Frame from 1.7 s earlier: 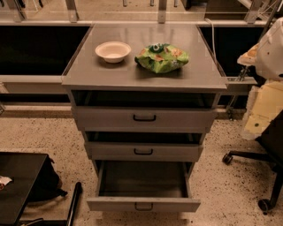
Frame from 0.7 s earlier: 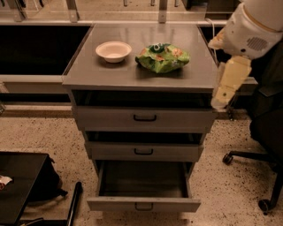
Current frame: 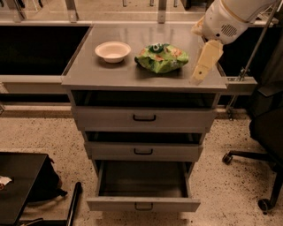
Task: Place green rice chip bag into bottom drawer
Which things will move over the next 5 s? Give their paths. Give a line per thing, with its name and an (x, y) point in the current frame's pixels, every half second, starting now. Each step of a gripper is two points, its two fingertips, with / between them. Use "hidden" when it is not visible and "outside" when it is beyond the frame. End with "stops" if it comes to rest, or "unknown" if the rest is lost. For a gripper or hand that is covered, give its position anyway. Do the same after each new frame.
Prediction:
robot gripper: (195, 83)/(192, 31) (187, 79)/(189, 31) (178, 75)/(182, 29) (169, 69)/(173, 26) (158, 61)/(165, 20) (158, 60)/(162, 23) (157, 69)/(161, 34) (155, 81)/(159, 47) (153, 84)/(158, 49) (153, 83)/(156, 54) (151, 75)/(154, 58)

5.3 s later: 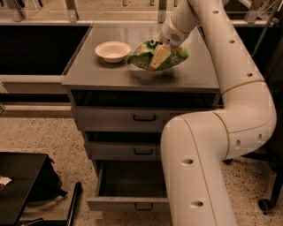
green rice chip bag: (158, 55) (173, 36) (196, 19) (193, 18) (202, 11) (211, 5) hidden hidden hidden hidden hidden
robot gripper: (151, 68)/(153, 59) (166, 48)/(167, 40) (187, 32)/(187, 24) (183, 31)/(184, 23) (190, 24)/(191, 16) (198, 18)/(199, 8) outside outside outside outside outside

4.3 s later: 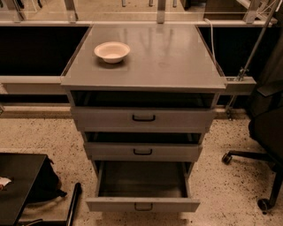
green rice chip bag: hidden hidden hidden hidden hidden (239, 2) (232, 8) (222, 17) (211, 34) (210, 54) (209, 74)
robot gripper: outside outside outside outside outside (212, 4)/(214, 0) (209, 18)/(212, 8) (204, 39)/(209, 21) (203, 62)/(210, 34) (204, 77)/(210, 51) (205, 93)/(211, 68)

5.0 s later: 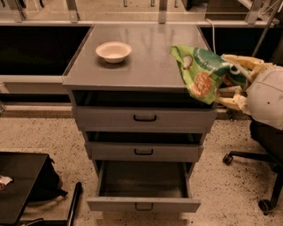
green rice chip bag: (209, 74) (204, 87) (199, 101) (195, 112) (184, 130) (173, 148) (172, 152) (171, 156) (170, 161) (170, 167) (169, 173)
robot gripper: (205, 93)/(211, 68) (200, 105)/(206, 83) (194, 118)/(201, 97) (190, 128)/(197, 108) (181, 144)/(187, 126) (173, 158)/(177, 144) (172, 162)/(175, 148) (170, 165)/(173, 152) (169, 169)/(172, 157) (168, 174)/(171, 163) (168, 179)/(170, 169)

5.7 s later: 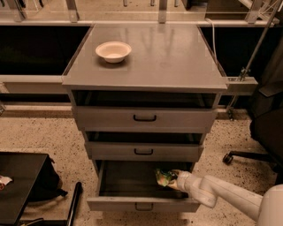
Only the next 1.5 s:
green rice chip bag: (166, 177) (161, 179) stops
robot gripper: (165, 183)/(167, 174) (158, 184)/(161, 176) stops

